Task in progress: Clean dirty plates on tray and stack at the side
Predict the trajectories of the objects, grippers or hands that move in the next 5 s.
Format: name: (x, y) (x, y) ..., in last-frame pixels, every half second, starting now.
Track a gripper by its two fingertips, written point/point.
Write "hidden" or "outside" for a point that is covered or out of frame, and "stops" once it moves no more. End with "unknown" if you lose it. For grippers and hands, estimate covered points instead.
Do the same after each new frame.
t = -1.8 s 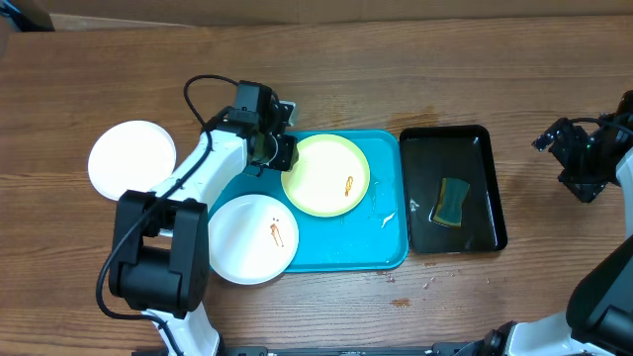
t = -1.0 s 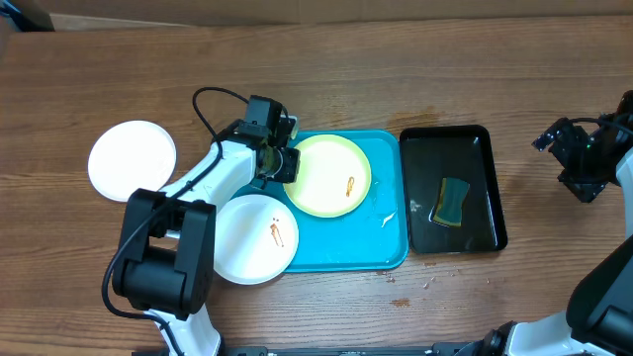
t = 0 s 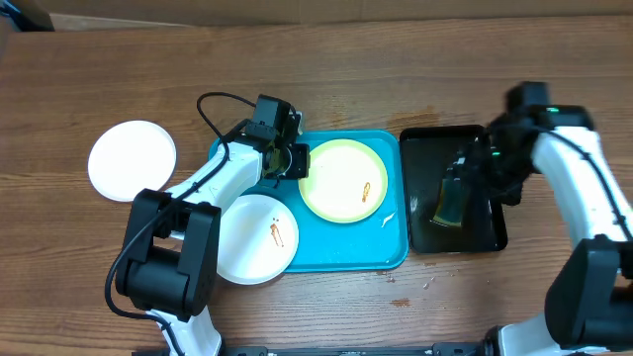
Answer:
robot's left gripper: (303, 167)/(304, 167) (297, 177)/(306, 176) (289, 169)/(316, 166) (286, 168)/(314, 166) (288, 168)/(316, 166) (291, 167)/(319, 168) (292, 168)/(317, 169) (292, 174)/(310, 174) (293, 174)/(310, 174) (302, 174)/(302, 174) (300, 178)/(301, 178)
robot's right gripper: (448, 179)/(486, 196) (438, 208)/(476, 220) (436, 197)/(477, 210) (450, 204)/(463, 209) (438, 190)/(479, 203) (437, 203)/(480, 216) (443, 210)/(477, 221) (451, 215)/(469, 221) (446, 215)/(471, 222) (461, 213)/(462, 213) (465, 215)/(466, 216)

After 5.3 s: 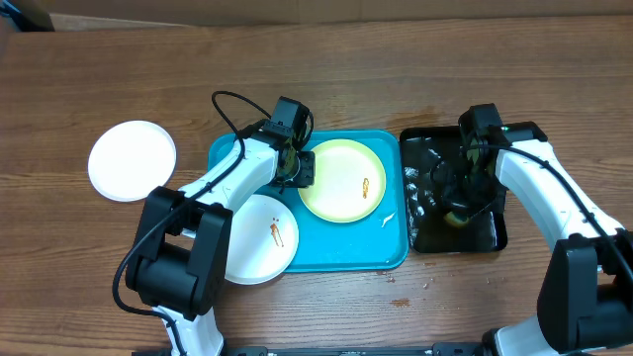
green and yellow sponge: (459, 207) (455, 219) (453, 219) (453, 222) (455, 224) (456, 224) (459, 215) (462, 206) (462, 206) (438, 199) (380, 181)
robot's right gripper: (461, 212)/(462, 212) (452, 223)/(455, 224) (440, 205)/(470, 212) (443, 209)/(471, 215) (450, 234)/(465, 238) (437, 215)/(472, 226) (454, 222)/(456, 222) (466, 200)/(466, 200) (464, 203)/(465, 203) (447, 189)/(447, 189) (376, 155)/(376, 155)

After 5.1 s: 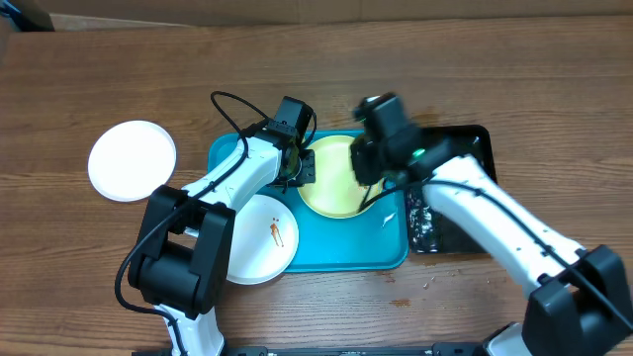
yellow plate: (340, 176) (340, 177) (340, 177) (340, 177) (340, 180) (340, 180) (340, 179) (341, 163) (344, 144) (380, 121) (435, 109)
green and yellow sponge: (368, 178) (361, 179) (359, 180) (362, 181) (359, 184) (371, 175) (412, 146) (434, 183) (452, 210) stops
robot's left gripper: (298, 178)/(298, 178) (298, 179)/(298, 179) (298, 179)/(298, 179) (298, 179)/(298, 179) (298, 180)/(298, 180) (298, 179)/(298, 179) (298, 179)/(298, 179) (299, 161)/(300, 161) (298, 145)/(299, 145) (335, 107)/(335, 107) (397, 89)/(397, 89)
robot's right gripper: (364, 155)/(365, 155) (361, 167)/(372, 164) (351, 171)/(379, 163) (364, 172)/(372, 170) (364, 181)/(364, 181) (345, 172)/(345, 172) (413, 149)/(414, 149) (458, 201)/(458, 201) (440, 200)/(469, 211) (501, 119)/(541, 149) (575, 130)/(607, 170)

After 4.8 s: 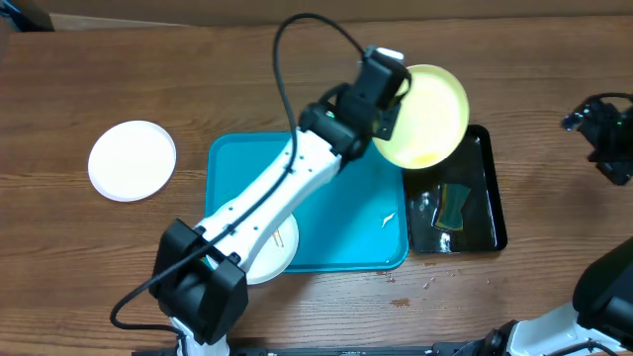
yellow plate: (420, 117) (458, 98) (457, 103) (426, 103) (293, 105) (150, 127) (129, 155) (130, 161) stops
robot's left gripper: (375, 100)/(375, 100) (417, 69)/(418, 69) (453, 72)/(453, 72) (408, 92)/(408, 92) (227, 85)/(227, 85) (92, 162)/(92, 162) (91, 183)/(91, 182) (122, 217)/(148, 176) (135, 243)/(174, 204) (192, 286)/(221, 261) (210, 275)/(235, 256)
robot's right gripper: (562, 126)/(596, 164) (577, 130)/(609, 171) stops

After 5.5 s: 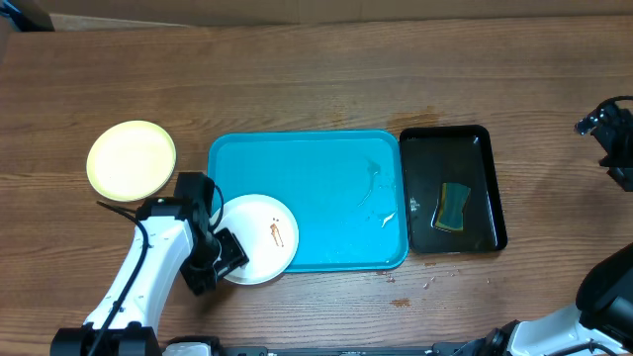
stained white plate: (251, 239) (272, 232) (291, 214) (305, 200) (305, 200) (308, 195) (314, 189) (315, 182) stops
robot's left gripper: (216, 285)/(242, 267) (234, 262)/(234, 262) (254, 222)/(255, 221) (246, 214)/(278, 205) (242, 163)/(275, 164) (263, 187)/(278, 189) (273, 190)/(273, 190) (265, 192)/(285, 187) (262, 194)/(286, 188) stops
robot's right gripper: (577, 130)/(609, 171) (577, 130)/(609, 171) (577, 130)/(609, 171) (577, 130)/(609, 171) (577, 130)/(609, 171) (577, 130)/(609, 171) (568, 111)/(596, 150) (469, 163)/(511, 180) (433, 194)/(472, 201) (448, 190)/(449, 190) (432, 186)/(469, 194)

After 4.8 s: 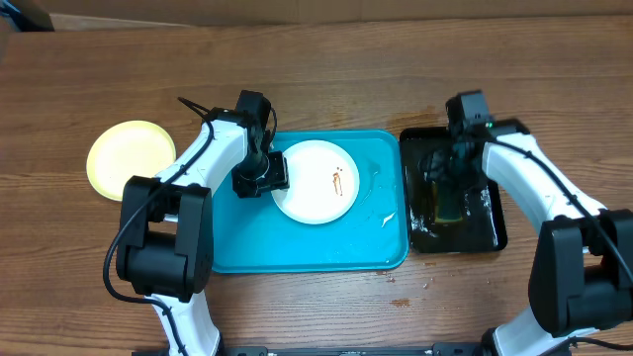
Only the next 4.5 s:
stained white plate: (315, 182) (315, 182) (315, 182) (315, 182) (315, 182) (315, 182) (320, 181) (324, 182) (327, 183) (329, 185)
green and yellow sponge: (449, 202) (447, 204) (445, 207) (446, 206) (449, 200) (450, 202) (447, 195) (420, 191) (388, 188) (356, 186)
robot's left gripper: (261, 195)/(286, 190) (261, 196)/(286, 191) (258, 196)/(289, 189) (261, 195)/(286, 189) (275, 190)/(275, 190) (275, 190)/(275, 190) (277, 187)/(278, 187) (288, 187)/(288, 187) stops
robot's right gripper: (432, 175)/(461, 182) (434, 212)/(468, 219) (430, 204)/(463, 211) (440, 212)/(453, 214) (450, 196)/(450, 196) (451, 202)/(451, 202) (446, 196)/(446, 196) (405, 162)/(405, 162) (357, 169)/(358, 169) (357, 180)/(365, 176)

